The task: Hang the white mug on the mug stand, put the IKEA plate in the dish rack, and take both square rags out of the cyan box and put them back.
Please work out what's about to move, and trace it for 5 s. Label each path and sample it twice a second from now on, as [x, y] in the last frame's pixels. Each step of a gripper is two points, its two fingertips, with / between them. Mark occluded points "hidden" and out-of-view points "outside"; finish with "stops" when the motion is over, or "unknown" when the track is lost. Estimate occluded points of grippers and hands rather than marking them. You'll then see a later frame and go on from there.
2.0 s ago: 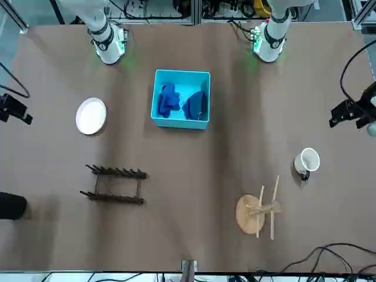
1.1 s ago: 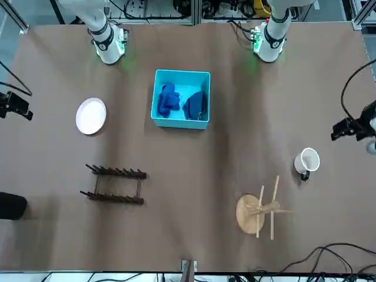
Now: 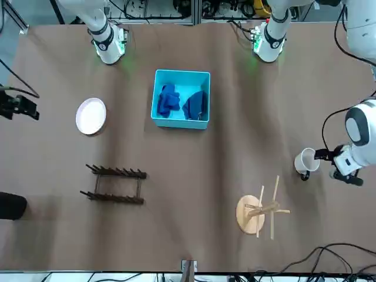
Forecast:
white mug with black handle: [307, 162] [307, 162] [308, 164] [310, 174] [303, 188] [299, 195] [294, 200] [288, 200] [281, 200] [274, 207] [274, 213]
white round plate: [91, 116] [91, 116] [91, 116] [91, 116] [91, 116] [93, 115] [94, 115] [95, 118] [93, 115] [77, 104] [66, 103]
left gripper: [38, 120]/[39, 113] [62, 117]/[61, 111] [77, 115]/[77, 109] [83, 114]/[82, 108] [86, 116]/[84, 111] [85, 119]/[83, 114] [84, 122]/[82, 117] [84, 122]/[82, 117] [79, 118]/[77, 113] [60, 106]/[59, 101] [50, 97]/[50, 91]
right gripper: [315, 159]/[315, 153] [313, 159]/[314, 153] [315, 165]/[316, 158] [318, 174]/[320, 168] [311, 186]/[312, 180] [307, 193]/[307, 187] [302, 198]/[302, 192] [296, 199]/[295, 193] [289, 198]/[287, 192] [283, 196]/[281, 190] [291, 182]/[288, 172]

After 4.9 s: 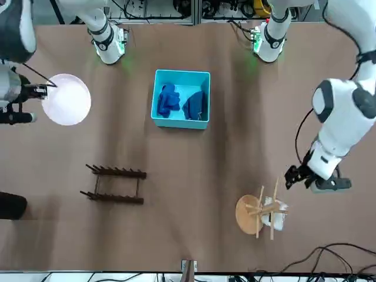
white round plate: [66, 99] [65, 118] [75, 142] [70, 155] [70, 170] [72, 180] [74, 184] [77, 184] [82, 180] [84, 177] [85, 175]
left gripper: [48, 94]/[48, 88] [59, 107]/[62, 101] [75, 130]/[78, 126] [65, 136]/[67, 132] [63, 151]/[67, 148] [64, 160]/[67, 157] [66, 165]/[70, 162] [70, 165]/[73, 162] [74, 163]/[77, 160] [75, 160]/[79, 157] [77, 158]/[80, 155]
right gripper: [288, 189]/[286, 179] [301, 153]/[300, 145] [256, 106]/[253, 98] [222, 105]/[220, 98] [204, 110]/[200, 103] [196, 112]/[192, 105] [196, 111]/[193, 107] [195, 109]/[193, 106] [196, 106]/[194, 103] [207, 103]/[205, 99] [231, 113]/[230, 108]

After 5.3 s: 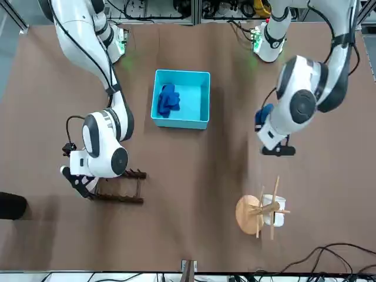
dark blue rag: [266, 118] [276, 129] [283, 135] [298, 134] [315, 135] [316, 143] [293, 159] [307, 155] [322, 150] [331, 148] [316, 154]
left gripper: [77, 158]/[81, 155] [77, 157]/[80, 154] [78, 157]/[81, 154] [77, 157]/[81, 154] [77, 159]/[81, 155] [76, 160]/[82, 155] [75, 161]/[83, 155] [79, 157]/[87, 151] [83, 153]/[91, 148] [91, 147]/[96, 141] [100, 120]/[101, 112]
right gripper: [257, 130]/[257, 125] [271, 141]/[271, 137] [278, 147]/[278, 142] [291, 144]/[292, 139] [310, 140]/[311, 135] [313, 147]/[314, 143] [289, 166]/[290, 162] [303, 161]/[304, 156] [317, 155]/[319, 151] [328, 151]/[329, 146] [313, 158]/[314, 153]

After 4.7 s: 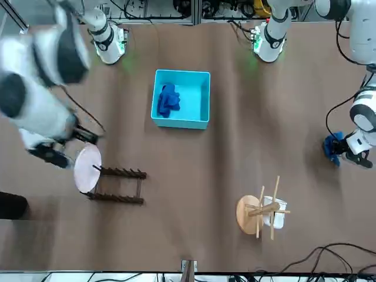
bright blue rag: [169, 100] [169, 100] [169, 100] [169, 100] [169, 101] [169, 101] [155, 102] [132, 104] [115, 108] [101, 115] [87, 121]
dark blue rag: [333, 148] [305, 159] [292, 149] [271, 127] [254, 110] hidden hidden [193, 109] stops
left gripper: [95, 145]/[98, 138] [103, 103]/[103, 94] [139, 90]/[140, 81] [164, 88]/[166, 81] [174, 93]/[176, 87] [171, 95]/[173, 91] [156, 98]/[157, 93] [131, 100]/[132, 96] [111, 106]/[111, 101] [94, 113]/[94, 109] [77, 121]/[77, 117]
right gripper: [331, 149]/[331, 145] [302, 164]/[303, 159] [290, 153]/[291, 149] [268, 130]/[268, 126] [240, 109]/[240, 105] [213, 103]/[213, 99] [199, 105]/[199, 100] [194, 110]/[193, 105] [215, 115]/[214, 108] [253, 118]/[252, 110] [291, 122]/[290, 111]

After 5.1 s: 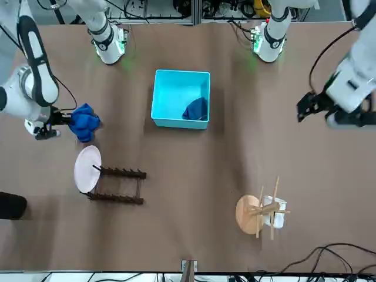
white round plate: [88, 169] [87, 173] [87, 177] stops
bright blue rag: [84, 122] [93, 125] [102, 128] [103, 126] [99, 105] [135, 94] [159, 90] [162, 95] [166, 100] stops
left gripper: [74, 123]/[73, 118] [90, 127]/[89, 123] [106, 132]/[105, 127] [102, 126]/[100, 121] [93, 98]/[92, 92] [133, 84]/[134, 79] [149, 83]/[152, 78] [130, 100]/[132, 94] [110, 116]/[111, 109] [69, 122]/[71, 115] [27, 120]/[30, 114]
right gripper: [299, 122]/[297, 112] [310, 114]/[308, 105] [321, 106]/[320, 98] [319, 107]/[318, 100] stops

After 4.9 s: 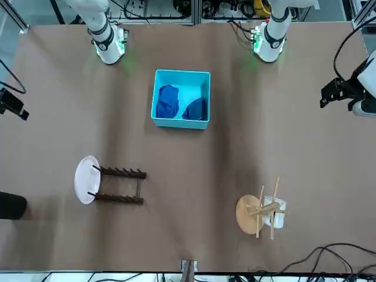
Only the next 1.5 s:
left gripper: [26, 120]/[29, 114] [31, 120]/[34, 114] [35, 119]/[38, 113] [35, 118]/[39, 112]

